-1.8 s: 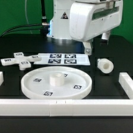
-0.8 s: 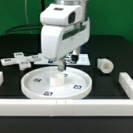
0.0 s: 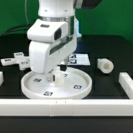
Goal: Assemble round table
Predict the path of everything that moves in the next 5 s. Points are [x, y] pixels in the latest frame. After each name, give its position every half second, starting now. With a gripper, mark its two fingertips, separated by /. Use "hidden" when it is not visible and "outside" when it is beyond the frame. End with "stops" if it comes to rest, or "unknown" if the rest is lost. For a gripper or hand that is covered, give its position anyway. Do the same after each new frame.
white round tabletop: [57, 84] [57, 84] [56, 84] [64, 85] [78, 87] [86, 88] [87, 88] stops
gripper: [52, 80]/[62, 71] [51, 86]/[61, 76] [53, 84]/[60, 77] [59, 85]/[65, 78] [74, 88]/[79, 81] [85, 88]/[89, 81] [84, 90]/[89, 79] [85, 73]/[97, 65] [103, 67]/[117, 61] [97, 64]/[115, 60] [98, 63]/[117, 60]

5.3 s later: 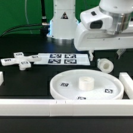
white cylindrical table leg: [105, 65] [105, 65] [105, 65] [105, 65] [105, 66] [106, 61] [109, 53] [111, 50] [110, 47] [105, 50] [99, 53]
gripper: [95, 61]/[115, 59] [94, 60]/[114, 60] [98, 61]/[118, 62] [98, 66]/[117, 66] [100, 68]/[114, 68] [101, 67]/[113, 66] [103, 51]/[117, 49] [103, 51]/[117, 48] [105, 48]/[120, 46] [103, 48]/[118, 46] [94, 50]/[110, 48]

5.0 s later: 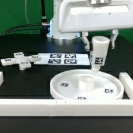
white cylindrical table leg: [99, 53] [93, 57] [89, 61] [90, 64] [89, 66] [89, 68] [88, 68] [87, 68] [88, 68] [88, 68] [86, 68]
gripper: [94, 50]/[110, 48] [86, 51]/[102, 51] [81, 54]/[97, 54] [83, 58]/[98, 58] [83, 62]/[98, 61] [79, 64]/[101, 63] [72, 56]/[96, 55] [72, 55]/[96, 54] [77, 59]/[100, 55] [73, 61]/[96, 57] [79, 60]/[93, 58]

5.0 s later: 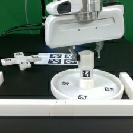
white cylindrical table leg: [86, 68] [87, 68] [88, 69] [89, 69] stops
gripper: [79, 60]/[93, 58] [79, 60]/[95, 59] [81, 59]/[95, 60] [85, 58]/[95, 61] [88, 59]/[90, 62] [90, 58]/[86, 63] [91, 57]/[90, 64] [86, 58]/[95, 63] [83, 59]/[102, 61] [80, 60]/[105, 58] [79, 62]/[104, 57]

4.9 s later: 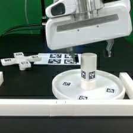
gripper: [79, 62]/[104, 57] [87, 63]/[106, 56] [88, 65]/[101, 57] [89, 68]/[93, 59] [90, 68]/[87, 60] [90, 67]/[85, 62] [89, 67]/[85, 62] [85, 67]/[89, 62] [83, 67]/[92, 62] [81, 66]/[96, 63] [81, 65]/[97, 64]

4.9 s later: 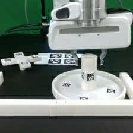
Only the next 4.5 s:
gripper: [81, 65]/[97, 64] [82, 63]/[97, 65] [87, 62]/[95, 66] [82, 62]/[98, 67] [78, 64]/[101, 65] [81, 65]/[105, 63] [82, 67]/[103, 62] [88, 69]/[101, 61] [90, 70]/[95, 61] [95, 70]/[90, 61]

